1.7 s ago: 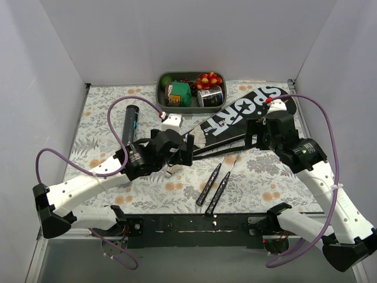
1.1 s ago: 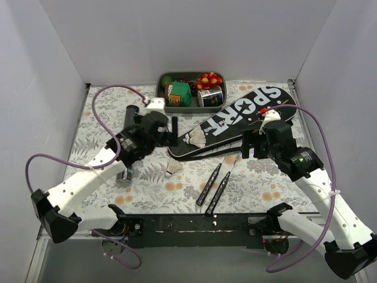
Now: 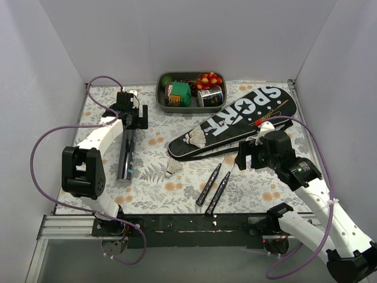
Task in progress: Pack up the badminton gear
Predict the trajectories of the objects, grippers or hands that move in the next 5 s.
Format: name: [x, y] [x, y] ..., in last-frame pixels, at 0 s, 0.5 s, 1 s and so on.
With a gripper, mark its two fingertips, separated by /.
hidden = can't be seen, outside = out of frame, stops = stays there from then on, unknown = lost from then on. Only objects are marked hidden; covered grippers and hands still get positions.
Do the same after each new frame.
black shuttlecock tube: [128, 144] [129, 145] [130, 145] [131, 146] [149, 142] [154, 166] [160, 176] [169, 179] [170, 183] stops
clear plastic tube lid: hidden hidden hidden hidden [176, 98] [178, 127] [190, 144] [204, 154] [208, 161] stops
robot's left gripper: [123, 126]/[144, 126] [121, 124]/[141, 123] [125, 127]/[142, 128] [132, 129]/[145, 129] [152, 113]/[164, 118] [166, 148]/[174, 159] [180, 152]/[184, 166] [189, 163]/[192, 178] [191, 169]/[194, 184] stops
robot's right gripper: [236, 159]/[254, 155] [237, 161]/[255, 156] [237, 166]/[255, 161] [236, 167]/[253, 162] [236, 167]/[253, 160] [233, 168]/[248, 161] [226, 163]/[237, 153] [219, 155]/[227, 146] [213, 157]/[216, 150] [206, 169]/[208, 163] [204, 167]/[205, 165]

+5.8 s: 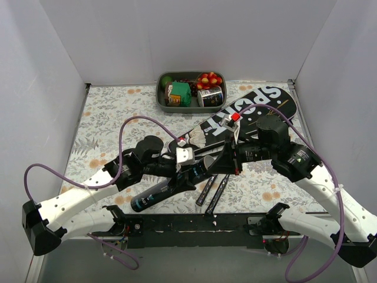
black shuttlecock tube: [174, 184] [170, 186] [167, 186] [166, 186] [166, 186] [166, 187] [166, 188] stops
clear plastic tube lid: [210, 163] [220, 164] [239, 155] hidden [260, 165] stops
robot's left gripper: [193, 170]/[196, 187] [190, 173]/[193, 189] [188, 172]/[191, 189] [185, 170]/[189, 187] [185, 171]/[188, 188] [184, 172]/[188, 189] [184, 173]/[188, 189] stops
robot's right gripper: [207, 170]/[207, 170] [215, 169]/[215, 169] [241, 161]/[241, 161] [258, 168]/[258, 168] [260, 164]/[261, 164] [253, 150]/[261, 152] [214, 141]/[221, 141] [197, 137]/[205, 137] [192, 138]/[201, 139] [193, 139]/[197, 139] [196, 137]/[196, 137]

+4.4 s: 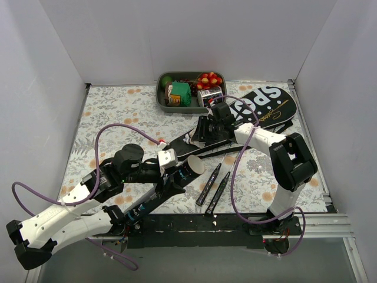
white feather shuttlecock: [197, 140] [197, 140] [215, 131] [226, 159] [217, 160] [206, 166] [201, 169] hidden hidden hidden hidden
robot's right gripper: [192, 139]/[198, 140] [195, 137]/[195, 137] [218, 131]/[218, 131] [231, 161]/[231, 161] [224, 163]/[224, 163] [212, 167]/[212, 167] [198, 172]/[198, 172] [183, 183]/[183, 183] [189, 174]/[194, 165] [212, 126]/[223, 122] [205, 124]/[214, 123]

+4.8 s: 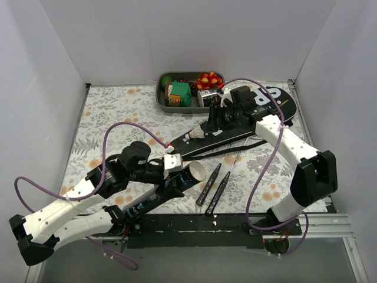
white feather shuttlecock: [195, 133] [195, 133] [195, 133] [199, 131] [215, 131] [229, 142] [224, 157] [212, 160] [200, 163] hidden hidden
robot's right gripper: [205, 130]/[215, 128] [200, 129]/[208, 128] [195, 129]/[200, 129] [196, 133]/[196, 133] [218, 121]/[218, 121] [234, 146]/[234, 146] [230, 159]/[230, 159] [215, 162]/[215, 162] [196, 168]/[196, 168] [181, 178]/[181, 178] [193, 163]/[198, 154]

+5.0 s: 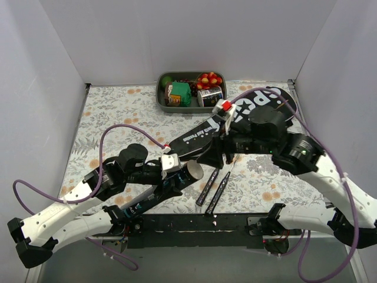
white feather shuttlecock: hidden hidden hidden hidden hidden hidden [178, 162] [200, 144] [211, 151] [204, 158] [195, 162]
robot's right gripper: [196, 160]/[201, 150] [207, 152]/[218, 148] [188, 152]/[196, 148] [178, 152]/[183, 148] [174, 166]/[177, 162] [173, 170]/[175, 168] [177, 170]/[177, 170] [203, 145]/[203, 145] [217, 156]/[217, 156] [208, 169]/[208, 169] [193, 167]/[193, 167]

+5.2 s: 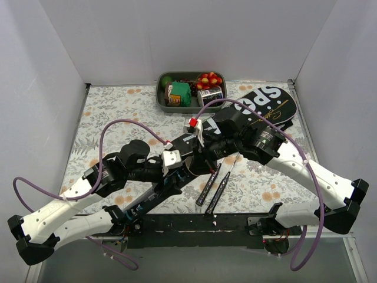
clear plastic tube lid: [260, 165] hidden [260, 165] [260, 165] [260, 165] [260, 165] [260, 165] [260, 165] [260, 165] [256, 157] [251, 146]
robot's right gripper: [186, 174]/[186, 174] [177, 183]/[177, 183] [188, 173]/[191, 163] [219, 150]/[231, 143] [250, 163]/[264, 166] [250, 164]/[261, 167] [252, 164]/[260, 167] [253, 166]/[260, 168] [256, 167]/[256, 167] [256, 168]/[256, 168] [241, 144]/[241, 144]

